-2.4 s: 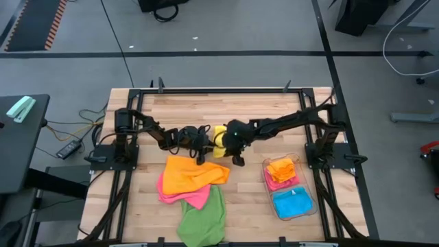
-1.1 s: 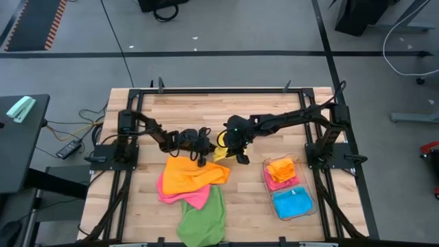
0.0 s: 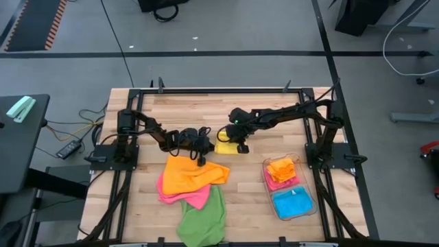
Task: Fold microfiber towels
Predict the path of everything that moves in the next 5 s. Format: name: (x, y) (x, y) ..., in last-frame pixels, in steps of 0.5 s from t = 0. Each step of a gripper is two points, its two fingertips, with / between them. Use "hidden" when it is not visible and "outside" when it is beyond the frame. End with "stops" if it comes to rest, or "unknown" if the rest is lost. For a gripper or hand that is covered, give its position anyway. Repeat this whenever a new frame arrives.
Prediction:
robot's left gripper: (217, 148)/(217, 149) (217, 148)/(217, 149) (217, 148)/(217, 149) (217, 148)/(217, 149) (217, 148)/(217, 149) (217, 148)/(217, 149) (212, 148)/(212, 148) (219, 135)/(220, 139) (223, 127)/(227, 138) (219, 126)/(223, 135) (221, 132)/(222, 134)
robot's right gripper: (229, 143)/(229, 142) (228, 140)/(227, 139) (226, 135)/(225, 128) (221, 134)/(220, 128) (222, 144)/(222, 137) (230, 142)/(230, 135) (230, 141)/(231, 135) (229, 141)/(230, 135) (229, 140)/(230, 134) (229, 142)/(229, 135) (226, 133)/(228, 127)

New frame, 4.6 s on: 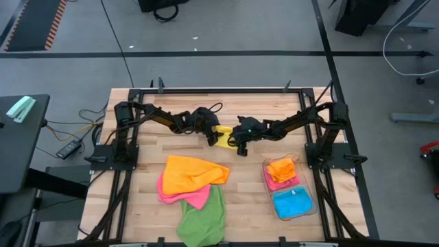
yellow microfiber towel: (227, 138) (227, 138) (227, 140) (227, 141) (230, 141) (232, 139) (242, 141) (250, 156) (268, 186) (281, 197) (291, 203)
robot's left gripper: (220, 127)/(223, 136) (222, 133)/(222, 134) (224, 136)/(224, 138) (222, 133)/(222, 135) (226, 135)/(226, 136) (228, 133)/(228, 135) (227, 131)/(227, 140) (225, 133)/(225, 141) stops
robot's right gripper: (229, 142)/(229, 135) (227, 132)/(228, 125) (227, 136)/(227, 125) (226, 138)/(226, 127) (230, 142)/(229, 132) (231, 140)/(230, 135) (242, 143)/(241, 142) (249, 156)/(248, 155) (269, 188)/(268, 188) (285, 201)/(284, 200) (296, 206)/(296, 205)

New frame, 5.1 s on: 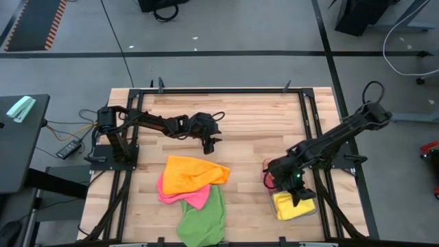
yellow microfiber towel: (294, 204) (292, 204) (293, 204) (298, 203) (296, 200) (293, 197) (292, 196) (292, 196) (297, 199) (301, 205) (298, 206)
robot's right gripper: (295, 207)/(294, 206) (293, 208)/(292, 205) (295, 211)/(294, 204) (301, 207)/(303, 201) (305, 203)/(306, 198) (292, 195)/(292, 191) (286, 194)/(287, 185) (290, 201)/(290, 191) (296, 202)/(296, 201) (302, 205)/(301, 205) (298, 209)/(298, 208)

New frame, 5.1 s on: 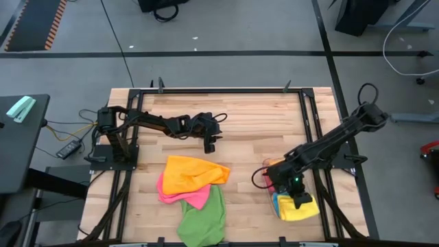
orange microfiber towel: (192, 174) (192, 174) (192, 174) (192, 174) (192, 174) (192, 174) (192, 174) (193, 174) (199, 165) (204, 148) (209, 135)
robot's left gripper: (222, 133)/(222, 137) (222, 133)/(222, 137) (222, 133)/(222, 137) (222, 133)/(222, 137) (219, 145)/(219, 149) (202, 159)/(201, 165) (193, 170)/(192, 176) (193, 166)/(195, 170) (199, 157)/(199, 158) (202, 140)/(203, 141) (205, 129)/(205, 130)
robot's right gripper: (298, 209)/(298, 208) (294, 209)/(293, 207) (292, 209)/(292, 201) (297, 200)/(298, 193) (269, 185)/(267, 176) (241, 155)/(242, 143) (229, 157)/(230, 146) (220, 159)/(221, 147) (214, 154)/(214, 142) (215, 154)/(215, 141) (217, 157)/(216, 145)

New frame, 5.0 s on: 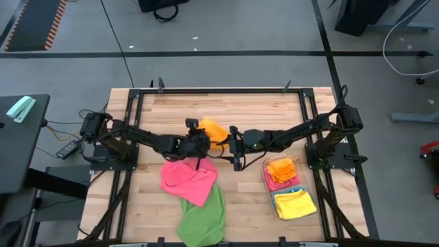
orange microfiber towel: (209, 135) (209, 136) (208, 138) (207, 138) (206, 138) (204, 137) (206, 136) (211, 136) (217, 135) (219, 134) (222, 130)
robot's left gripper: (205, 129)/(205, 130) (213, 124)/(213, 125) (210, 132)/(210, 132) (201, 123)/(201, 131) (197, 133)/(198, 140) (196, 135)/(197, 141) (196, 135)/(196, 141) (194, 136)/(195, 141) (202, 133)/(203, 139) (206, 127)/(209, 136) (204, 133)/(206, 142)
robot's right gripper: (217, 157)/(216, 145) (218, 137)/(219, 125) (226, 129)/(227, 118) (223, 143)/(220, 132) (219, 147)/(216, 135) (213, 156)/(210, 145) (210, 155)/(208, 148) (212, 144)/(212, 143) (217, 128)/(217, 127) (218, 125)/(218, 125) (218, 119)/(218, 118)

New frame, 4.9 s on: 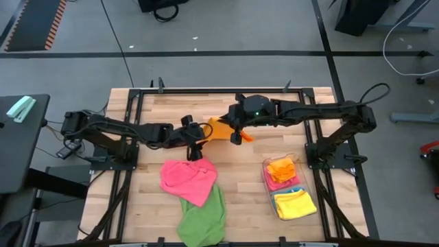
orange microfiber towel: (222, 130) (222, 130) (222, 141) (222, 155) (223, 161) (219, 162) (215, 157) (214, 149) (214, 142) (212, 140) (210, 139)
robot's left gripper: (205, 132)/(208, 141) (198, 136)/(200, 143) (198, 145)/(198, 146) (191, 161)/(191, 162) (191, 169)/(191, 170) (192, 176)/(191, 177) (193, 152)/(193, 153) (188, 145)/(188, 146) (187, 145)/(187, 146) (185, 144)/(186, 145) (182, 132)/(183, 139)
robot's right gripper: (218, 120)/(218, 119) (219, 119)/(219, 119) (222, 122)/(222, 122) (232, 142)/(232, 141) (237, 143)/(236, 143) (239, 148)/(239, 148) (228, 132)/(228, 131) (222, 120)/(222, 119) (221, 114)/(221, 111) (224, 119)/(224, 112) (221, 133)/(223, 126)

